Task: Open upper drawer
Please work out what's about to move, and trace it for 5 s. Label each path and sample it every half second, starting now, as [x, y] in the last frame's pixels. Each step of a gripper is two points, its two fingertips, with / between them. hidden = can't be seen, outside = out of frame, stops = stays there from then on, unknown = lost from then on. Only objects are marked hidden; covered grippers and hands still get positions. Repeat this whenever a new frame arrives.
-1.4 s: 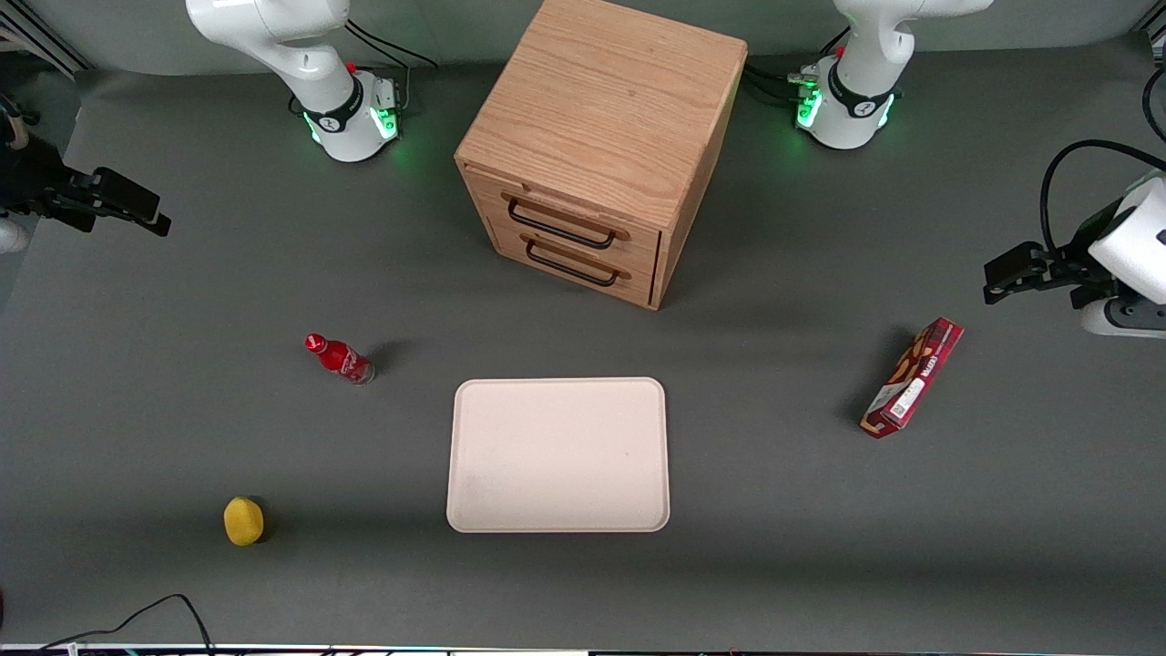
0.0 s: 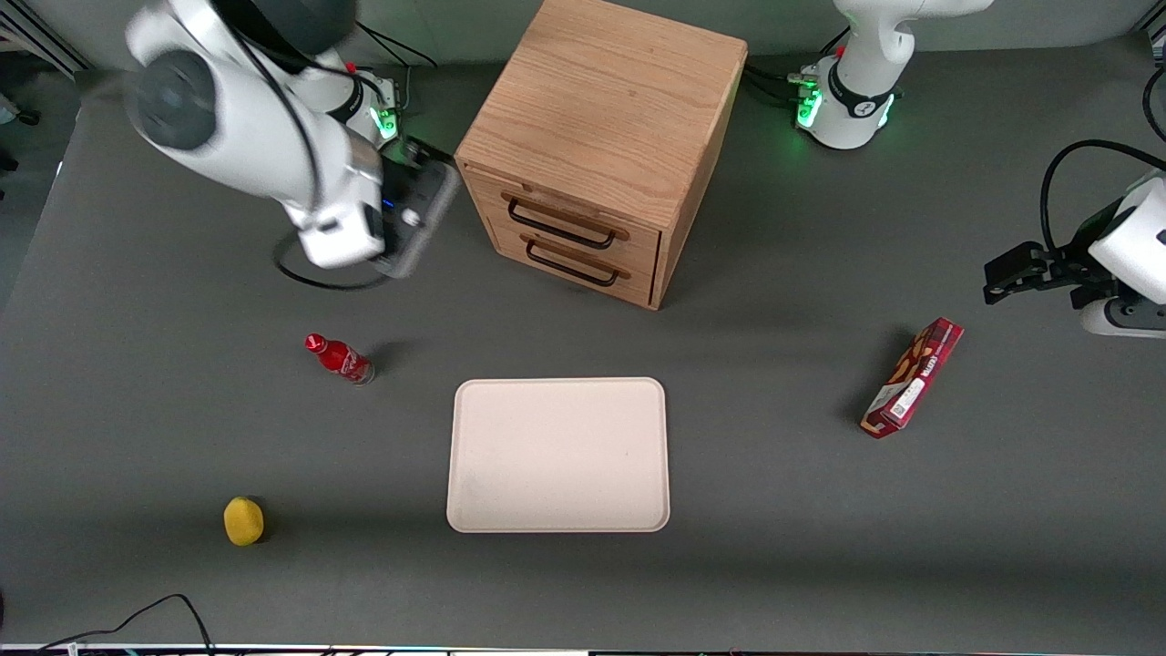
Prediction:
wooden upper drawer with black handle: [594, 151] [594, 151] [594, 151] [594, 151] [591, 158] [580, 183] [560, 225] [539, 272] [532, 288] stops
left gripper: [443, 168]/[423, 146] [500, 188]/[479, 173] [558, 209]/[536, 200] [560, 214]/[541, 206] [556, 223]/[539, 217] [539, 250]/[525, 244] [513, 297]/[498, 291] [475, 341]/[459, 334] [421, 327]/[394, 310] [347, 292]/[320, 271] [268, 264]/[250, 243]

